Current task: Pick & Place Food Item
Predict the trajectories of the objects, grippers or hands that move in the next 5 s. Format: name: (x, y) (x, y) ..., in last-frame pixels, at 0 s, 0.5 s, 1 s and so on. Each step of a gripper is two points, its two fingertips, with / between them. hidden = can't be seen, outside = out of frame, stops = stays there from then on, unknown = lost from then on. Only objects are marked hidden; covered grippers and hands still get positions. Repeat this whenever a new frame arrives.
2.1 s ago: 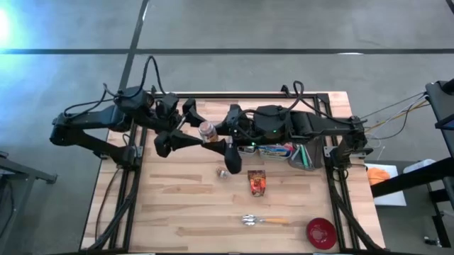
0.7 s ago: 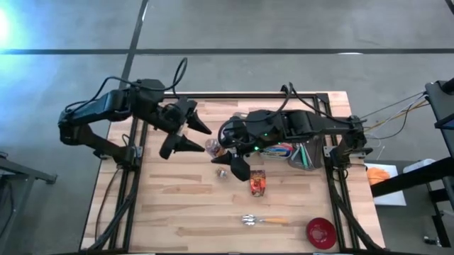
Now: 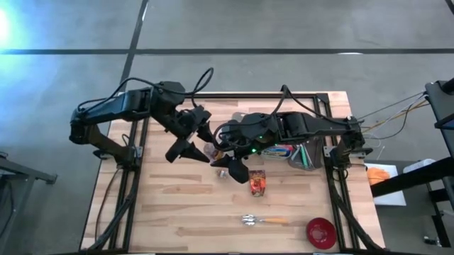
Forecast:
robot's left gripper: (218, 148)/(209, 162) (217, 148)/(211, 159) (219, 151)/(215, 159) (220, 148)/(217, 155) (219, 131)/(219, 139) (225, 115)/(228, 121) (232, 112)/(235, 118) (237, 121)/(239, 127) (236, 127)/(238, 133) (234, 130)/(236, 136) (233, 131)/(235, 138)
robot's right gripper: (212, 164)/(212, 154) (212, 165)/(212, 155) (213, 165)/(213, 155) (211, 163)/(212, 149) (225, 154)/(228, 139) (251, 146)/(256, 133) (256, 150)/(261, 136) (256, 154)/(261, 141) (256, 158)/(262, 145) stops

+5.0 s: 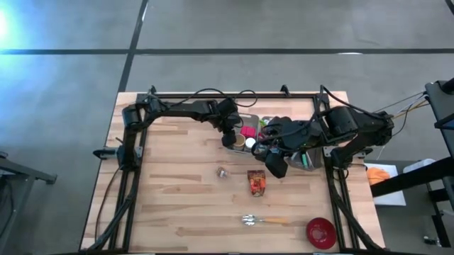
robot's left gripper: (233, 131)/(235, 138) (231, 131)/(233, 138) (229, 129)/(233, 140) (226, 123)/(228, 136) (224, 144)/(217, 160) (225, 157)/(220, 172) (223, 167)/(217, 179) (221, 168)/(216, 179) (223, 167)/(220, 179) (222, 166)/(220, 176) (222, 170)/(221, 177)

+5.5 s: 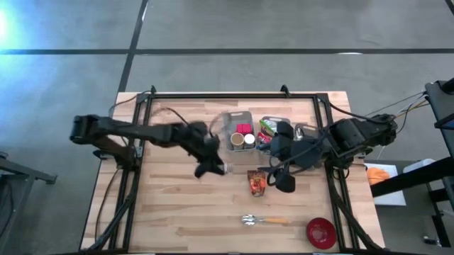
small clear jar with silver lid: (224, 169) (223, 159) (222, 159) (223, 160) (224, 161) (224, 160) (224, 159) (221, 161) (224, 159) stops
robot's left gripper: (225, 169)/(224, 175) (223, 159)/(218, 162) stops
robot's right gripper: (259, 169)/(260, 151) (241, 175)/(237, 156) (233, 170)/(229, 151) (228, 172)/(223, 155) (226, 165)/(224, 157) (227, 167)/(224, 148) (227, 166)/(224, 149) (227, 163)/(225, 156) (227, 164)/(225, 150) (229, 170)/(225, 147) (227, 168)/(224, 149)

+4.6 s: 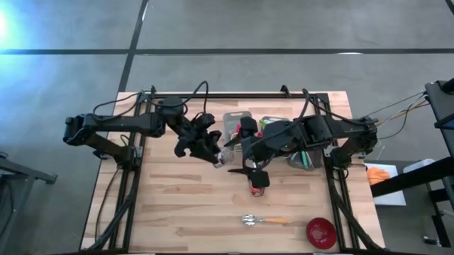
small clear jar with silver lid: (223, 158) (224, 158) (225, 154) (227, 144) (231, 120) hidden hidden hidden hidden hidden hidden
robot's left gripper: (224, 160)/(218, 162) (224, 159)/(218, 161) (224, 159)/(218, 161) (225, 154)/(214, 158) (212, 135)/(210, 142) (194, 126)/(195, 136) (186, 130)/(189, 140) (186, 128)/(190, 138) stops
robot's right gripper: (229, 170)/(225, 147) (227, 167)/(224, 150) (227, 165)/(225, 154) (228, 154)/(227, 142) (234, 116)/(238, 109) (238, 106)/(243, 103) (240, 119)/(244, 114) (238, 113)/(245, 111) (239, 116)/(245, 115) (238, 120)/(245, 119) (240, 126)/(247, 125)

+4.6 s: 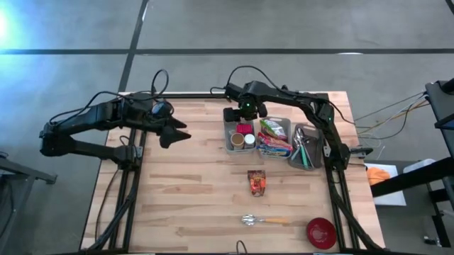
robot's left gripper: (186, 126)/(191, 136) (186, 126)/(191, 136) (186, 127)/(191, 136) (186, 127)/(191, 136) (186, 127)/(191, 136) (186, 127)/(191, 136) (185, 128)/(190, 137) (188, 132)/(192, 143) (192, 139)/(195, 149) (191, 141)/(193, 152) (188, 144)/(190, 154)
robot's right gripper: (238, 122)/(245, 121) (239, 127)/(246, 126) (239, 126)/(246, 126) (238, 127)/(247, 126) (236, 128)/(249, 126) (233, 120)/(246, 117) (244, 136)/(256, 128) (268, 174)/(279, 162) (277, 219)/(280, 203) (263, 230)/(266, 214) (264, 229)/(266, 213)

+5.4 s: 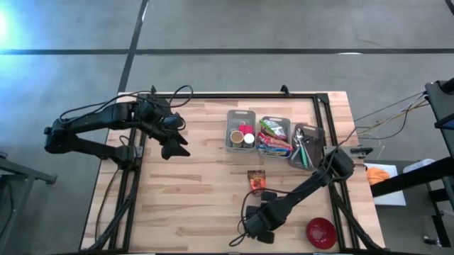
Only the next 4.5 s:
robot's right gripper: (264, 221)/(265, 214) (263, 218)/(263, 217) (272, 189)/(273, 188) (294, 147)/(296, 147) (303, 146)/(304, 145) (306, 145)/(307, 144) (303, 146)/(304, 145) (301, 148)/(302, 148) (299, 150)/(303, 149) (297, 150)/(305, 148)

